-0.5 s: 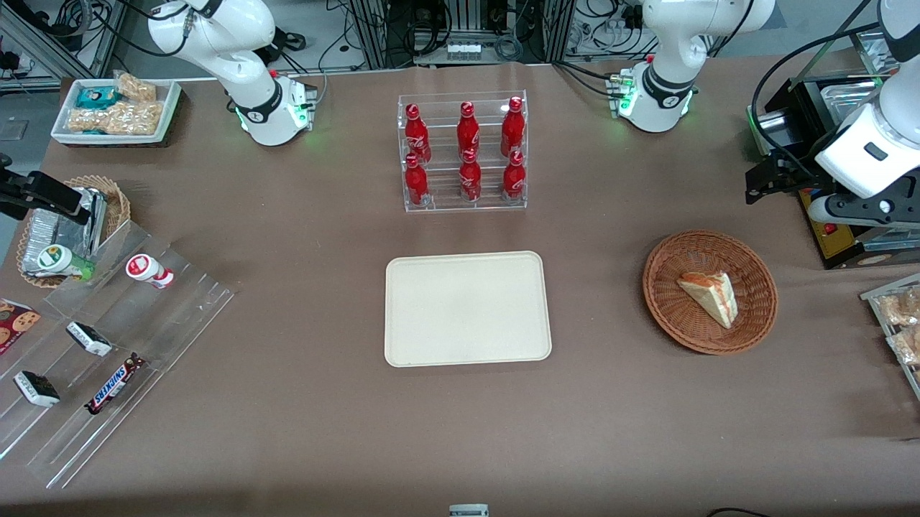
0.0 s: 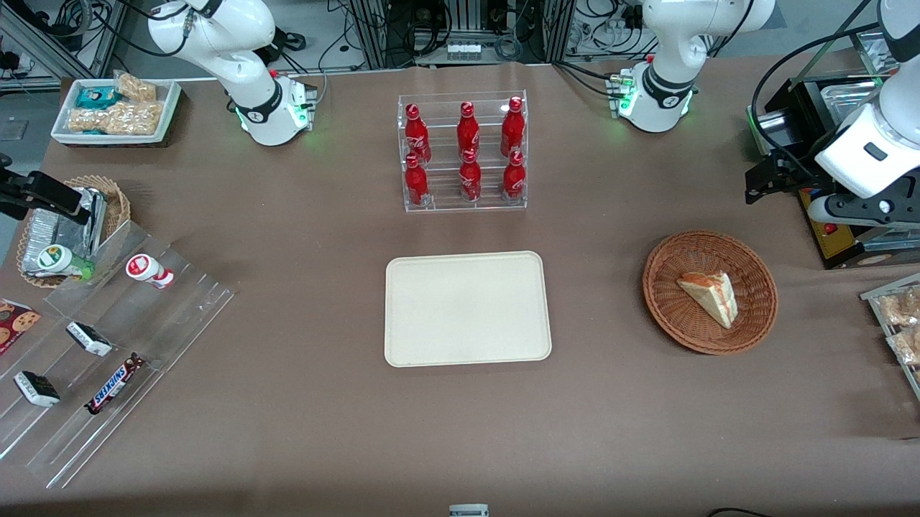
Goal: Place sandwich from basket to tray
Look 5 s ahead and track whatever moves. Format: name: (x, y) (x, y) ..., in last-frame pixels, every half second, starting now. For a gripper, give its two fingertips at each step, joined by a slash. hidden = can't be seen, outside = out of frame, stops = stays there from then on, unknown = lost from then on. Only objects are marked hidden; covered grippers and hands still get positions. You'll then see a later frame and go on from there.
triangular sandwich: (712, 296) (712, 296) (712, 296) (712, 296) (713, 297) (703, 295) (601, 295) (500, 303) (467, 307) stops
gripper: (750, 199)/(811, 203) (737, 217)/(793, 219) (740, 266)/(789, 262) (721, 299)/(750, 271) (707, 296)/(722, 268) (718, 288)/(725, 277) (603, 282)/(608, 278) (488, 293)/(494, 291) (466, 289)/(472, 288) (470, 290)/(478, 289) (457, 296)/(486, 292)

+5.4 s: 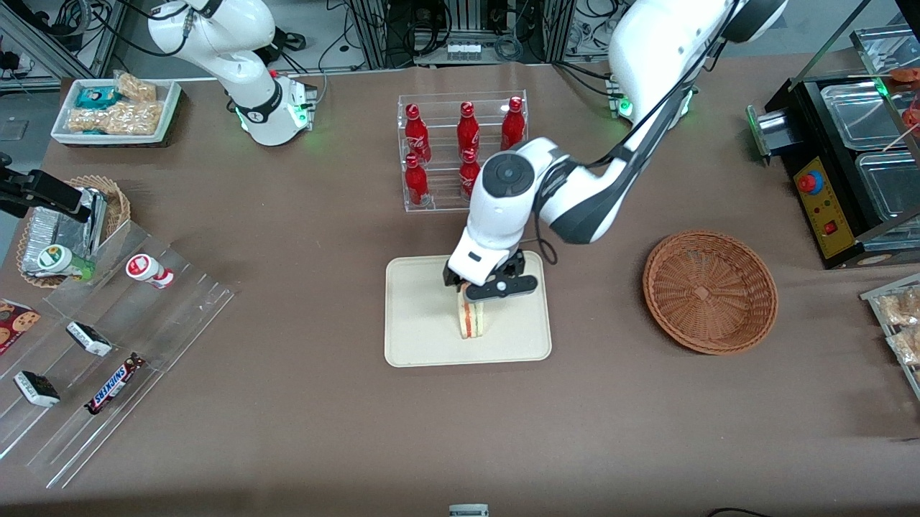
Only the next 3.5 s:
gripper: (461, 290)/(503, 283) (538, 299)/(582, 285) (641, 275)/(692, 266) (658, 268)/(711, 259) (659, 267)/(712, 258) (692, 267)/(745, 255) (769, 228)/(827, 224) (775, 215)/(834, 214)

